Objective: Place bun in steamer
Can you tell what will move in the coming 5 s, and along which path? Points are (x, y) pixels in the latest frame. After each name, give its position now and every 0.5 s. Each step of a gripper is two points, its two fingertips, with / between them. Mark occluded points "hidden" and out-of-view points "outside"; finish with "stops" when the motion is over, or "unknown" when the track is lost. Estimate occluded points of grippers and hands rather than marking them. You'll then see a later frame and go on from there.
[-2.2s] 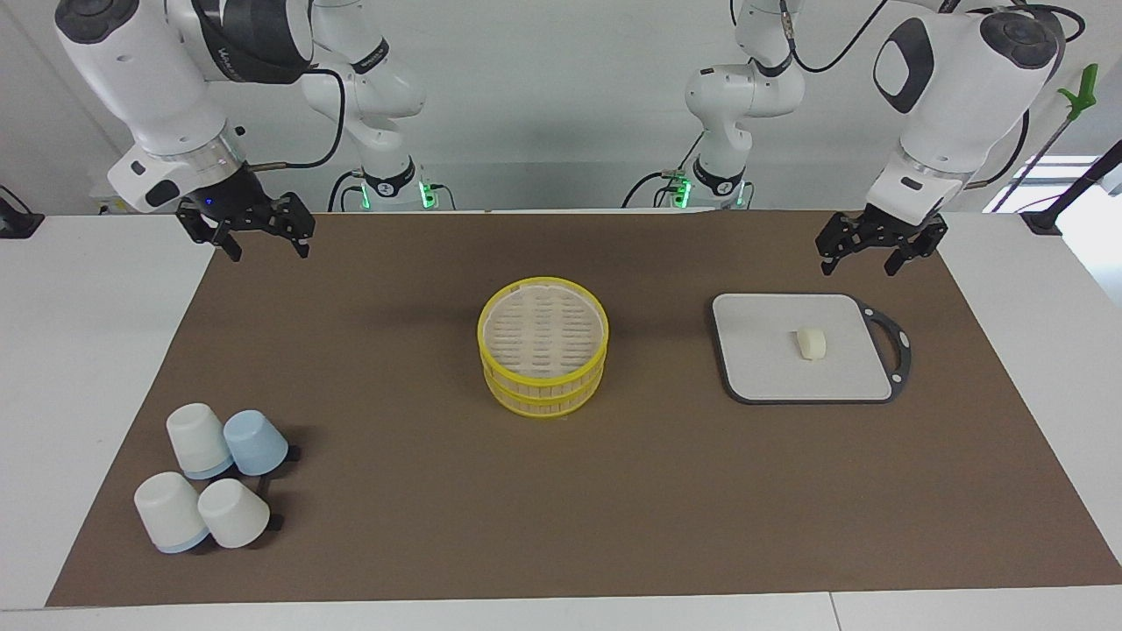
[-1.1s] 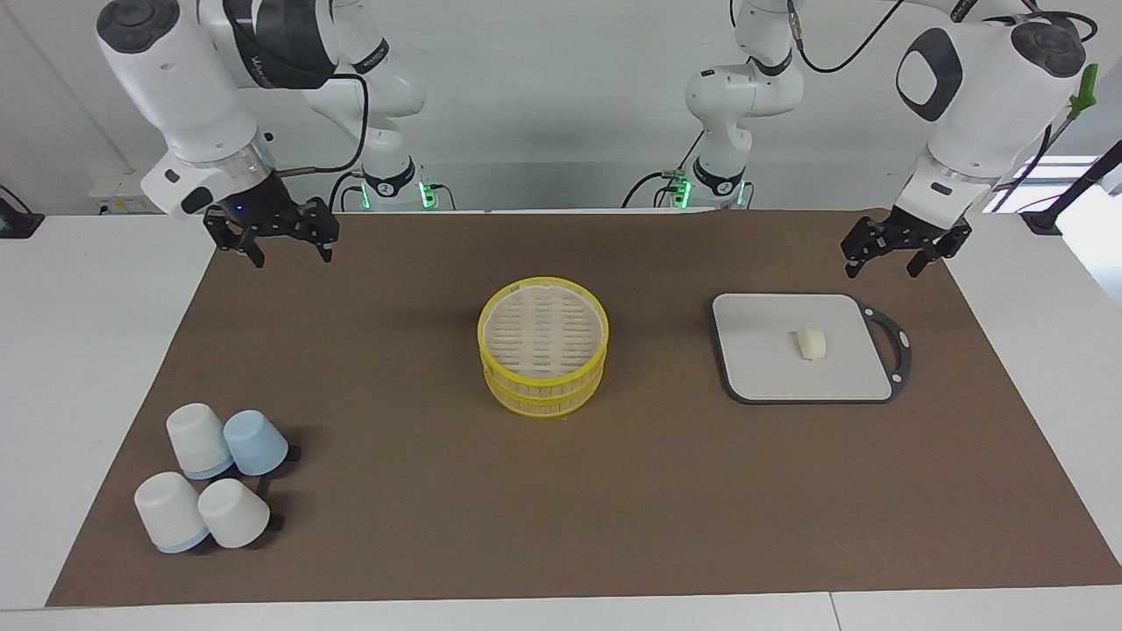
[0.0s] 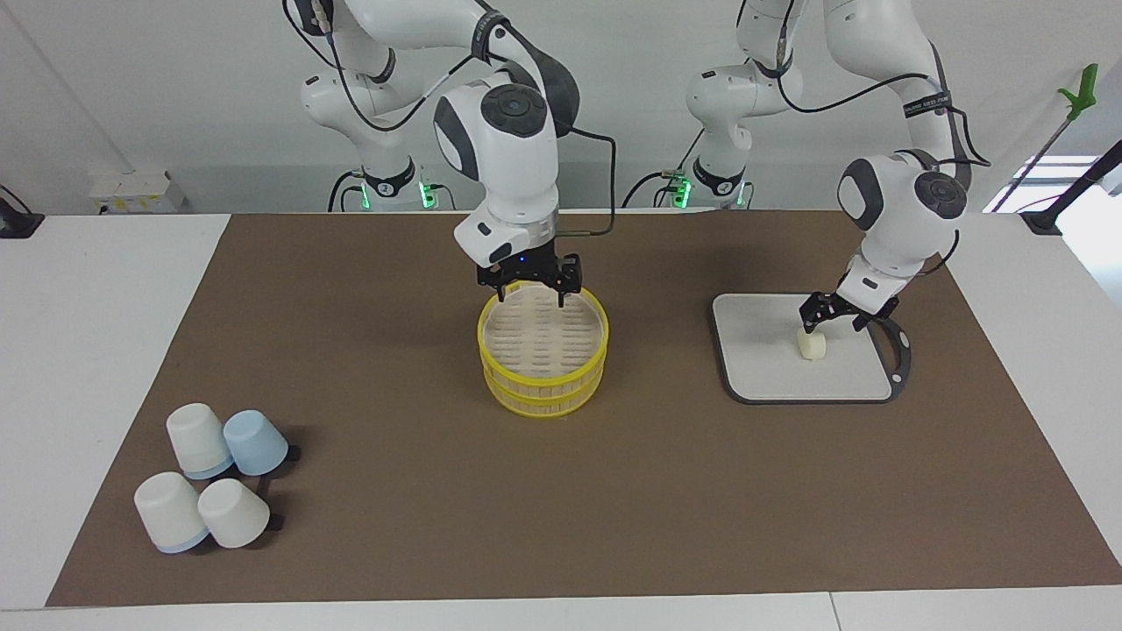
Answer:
yellow-rimmed steamer lid: (543, 337) (543, 337) (543, 337) (543, 337) (542, 335) (506, 326) (415, 333) (280, 360) (244, 365) (235, 367) (230, 372)
small white bun: (812, 344) (812, 344) (812, 344) (812, 344) (812, 345) (820, 340) (812, 336) (759, 332) (674, 321) (599, 316) (557, 346)
robot's left gripper: (810, 331)/(855, 328) (801, 334)/(846, 332) (790, 340)/(832, 339) (792, 342)/(828, 341) (797, 344)/(816, 344) (809, 339)/(824, 339) (801, 335)/(817, 334) (748, 332)/(764, 330) (665, 320)/(680, 316) (585, 311)/(601, 307) (537, 347)/(553, 343)
robot's right gripper: (505, 300)/(559, 305) (555, 322)/(607, 329) (577, 326)/(629, 329) (576, 332)/(624, 335) (600, 333)/(608, 333) (595, 318)/(600, 318) (491, 320)/(496, 319) (349, 342)/(354, 341) (336, 340)/(341, 340) (316, 345)/(321, 344) (316, 346)/(322, 345)

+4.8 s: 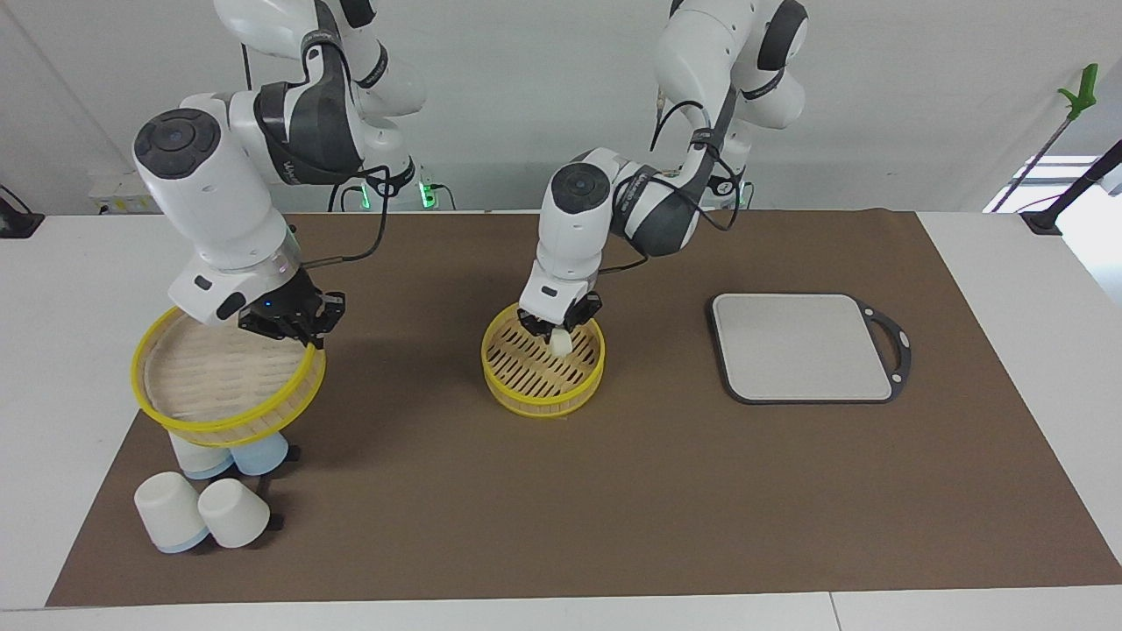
yellow-rimmed steamer lid: (228, 372) (234, 372) (245, 382) (253, 380) (258, 378) (287, 372) (361, 355) (414, 344) (454, 335) (490, 330) (521, 320)
robot's left gripper: (546, 342)/(562, 338) (540, 354)/(556, 349) (541, 359)/(557, 355) (531, 359)/(560, 352) (535, 351)/(582, 338) (652, 341)/(699, 320) (799, 320)/(851, 309) (831, 298)/(884, 292) (834, 280)/(887, 276) (821, 258)/(874, 255) (822, 261)/(876, 259)
robot's right gripper: (313, 346)/(319, 345) (318, 346)/(323, 345) (327, 353)/(332, 352) (334, 351)/(339, 350) (335, 350)/(340, 349) (366, 346)/(371, 345) (444, 332)/(449, 331) (489, 325)/(494, 324) (525, 322)/(530, 322) (567, 316)/(572, 316) (590, 310)/(594, 310)

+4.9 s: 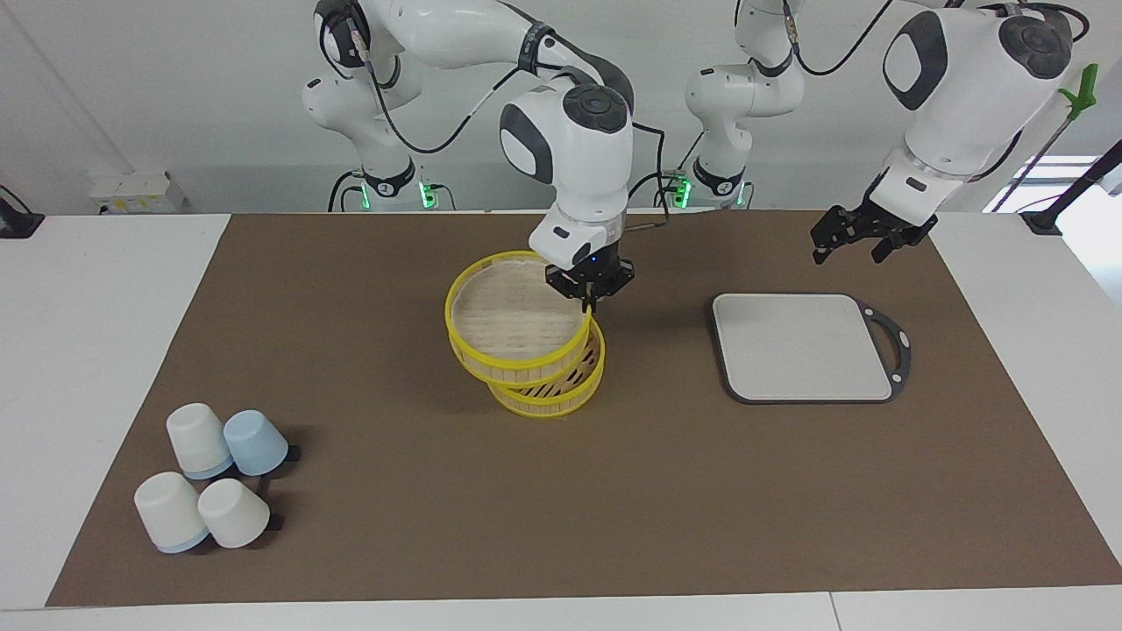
yellow-rimmed steamer lid: (519, 319) (537, 326) (545, 333) stops
robot's right gripper: (586, 311)/(590, 311) (603, 318)/(607, 318) (610, 326)/(614, 326) (608, 334)/(612, 334) stops

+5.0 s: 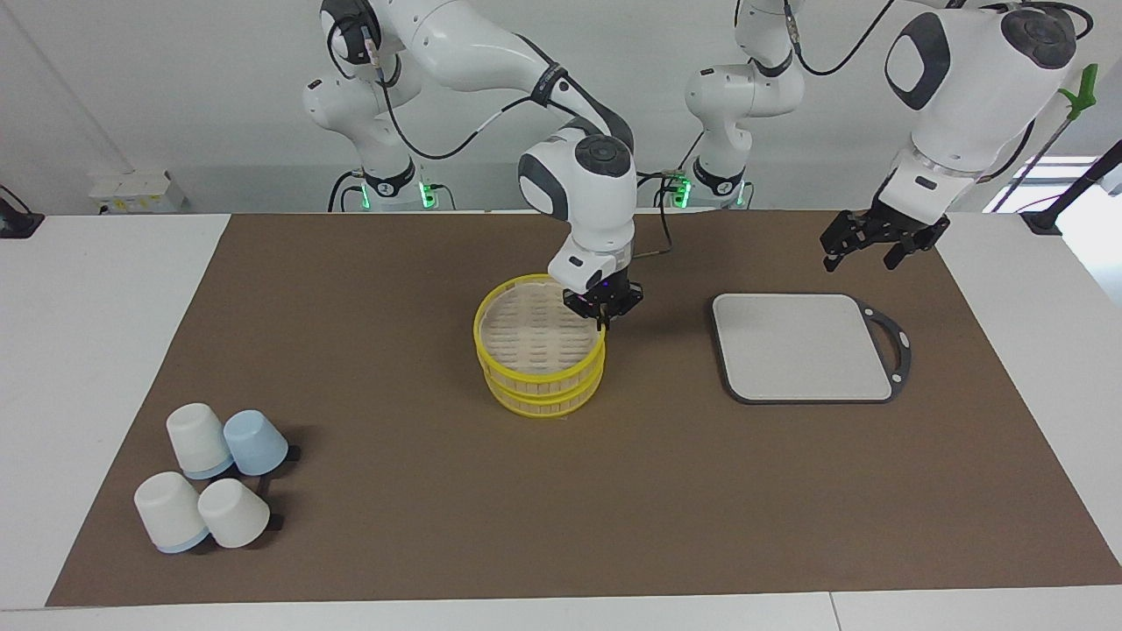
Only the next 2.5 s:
robot's right gripper: (601, 329)/(605, 329) (604, 331)/(608, 330) (596, 331)/(613, 330) (577, 326)/(627, 322) (518, 329)/(574, 324) (405, 312)/(465, 304)

